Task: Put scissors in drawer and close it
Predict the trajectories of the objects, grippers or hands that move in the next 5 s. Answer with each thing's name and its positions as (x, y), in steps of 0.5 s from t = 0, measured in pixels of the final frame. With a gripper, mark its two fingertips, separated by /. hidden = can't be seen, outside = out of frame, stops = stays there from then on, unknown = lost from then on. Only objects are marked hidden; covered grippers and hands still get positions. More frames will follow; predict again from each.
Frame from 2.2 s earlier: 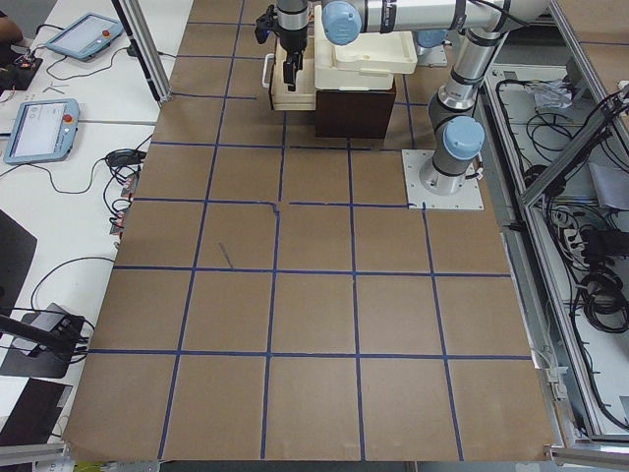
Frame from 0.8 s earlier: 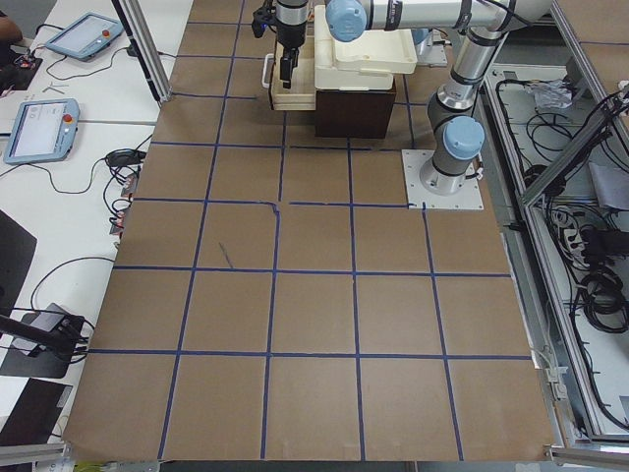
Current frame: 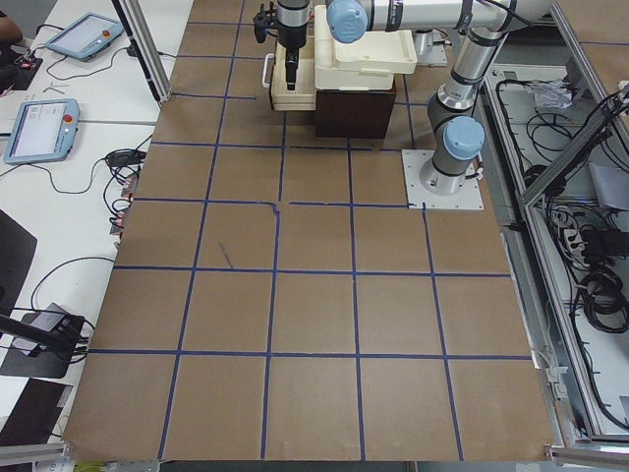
robot's right gripper: outside (317, 7)/(302, 2) (318, 8)/(303, 4) (317, 11)/(302, 7) (313, 11)/(307, 10) (307, 2)/outside outside outside (285, 32)/(277, 31) (291, 51)/(282, 50) (295, 56)/(287, 56)

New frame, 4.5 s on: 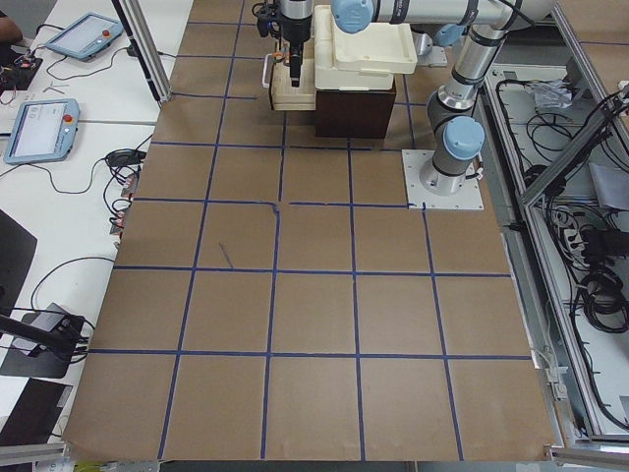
orange-handled scissors: (283, 53) (284, 57) (286, 61) (287, 66) (288, 70) (289, 74) (290, 77) stops
robot's left gripper: (296, 87)/(298, 67) (302, 86)/(303, 67) (304, 81)/(306, 63) (309, 83)/(310, 65) (306, 86)/(308, 67) (307, 87)/(309, 68) (307, 86)/(308, 67) (307, 84)/(308, 65) (308, 84)/(309, 65) (306, 85)/(307, 66) (300, 84)/(302, 65)
robot's right gripper: (290, 51)/(282, 50) (295, 56)/(287, 55) (294, 60)/(286, 59) (294, 62)/(285, 62) (295, 67)/(287, 66) (297, 69)/(289, 69) (297, 72)/(289, 72) (297, 73)/(289, 72) (297, 73)/(290, 73) (298, 74)/(290, 73) (303, 72)/(284, 71)

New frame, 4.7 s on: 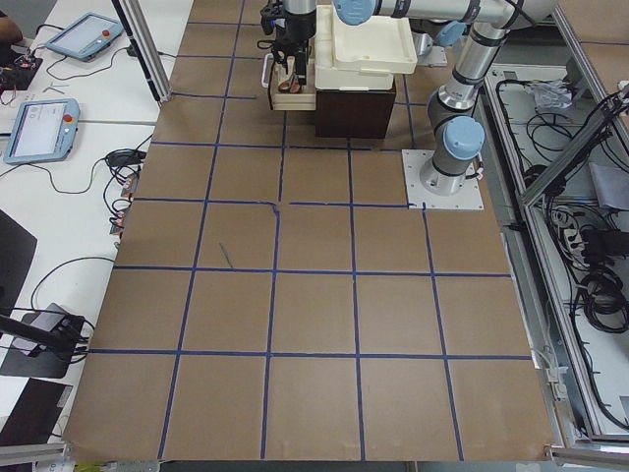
robot's left gripper: (303, 85)/(304, 66) (300, 81)/(301, 61) (300, 81)/(301, 60) (300, 82)/(300, 61) (300, 82)/(300, 61) (301, 82)/(300, 61) (288, 81)/(288, 60) (259, 95)/(261, 73) (244, 106)/(246, 83) (249, 109)/(251, 86) (251, 112)/(253, 90)
robot's right gripper: (299, 73)/(289, 73) (302, 67)/(282, 66) (302, 29)/(279, 24) outside outside outside stops

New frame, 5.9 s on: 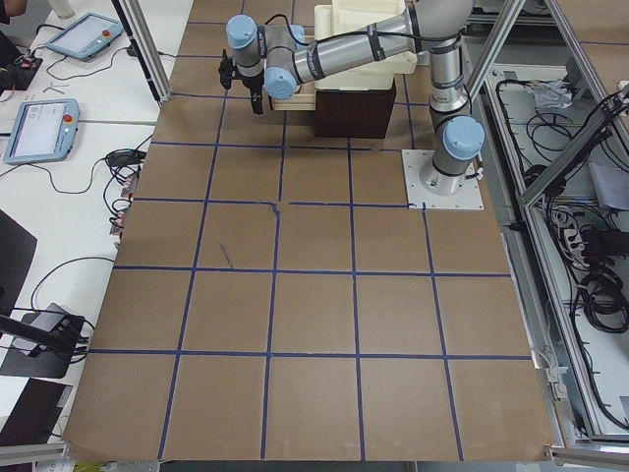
orange-handled scissors: hidden (292, 80) (298, 80) (303, 80) (307, 80) (311, 80) (316, 80) hidden hidden hidden hidden
wooden drawer with white handle: (293, 75) (294, 75) (299, 75) (304, 75) (308, 75) (312, 75) (317, 75) (323, 75) (329, 75) (334, 75) (334, 75)
robot's left gripper: (260, 113)/(260, 90) (266, 113)/(265, 91) (274, 111)/(273, 89) (279, 111)/(277, 89) (284, 110)/(282, 88) (289, 111)/(286, 89) (295, 111)/(292, 89) (304, 110)/(299, 89) (312, 111)/(307, 91) (317, 110)/(311, 90) (319, 109)/(313, 89)

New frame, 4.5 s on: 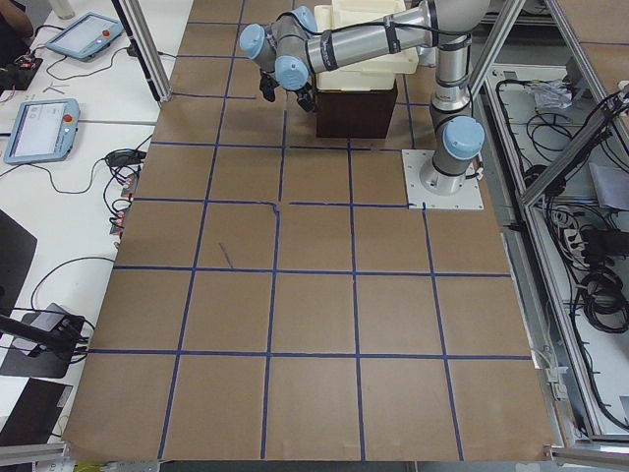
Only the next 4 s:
robot's left gripper: (316, 110)/(311, 90) (319, 109)/(313, 89) (305, 108)/(300, 88) (281, 101)/(278, 80) (271, 91)/(270, 69) (278, 83)/(277, 61) (291, 83)/(290, 62) stops

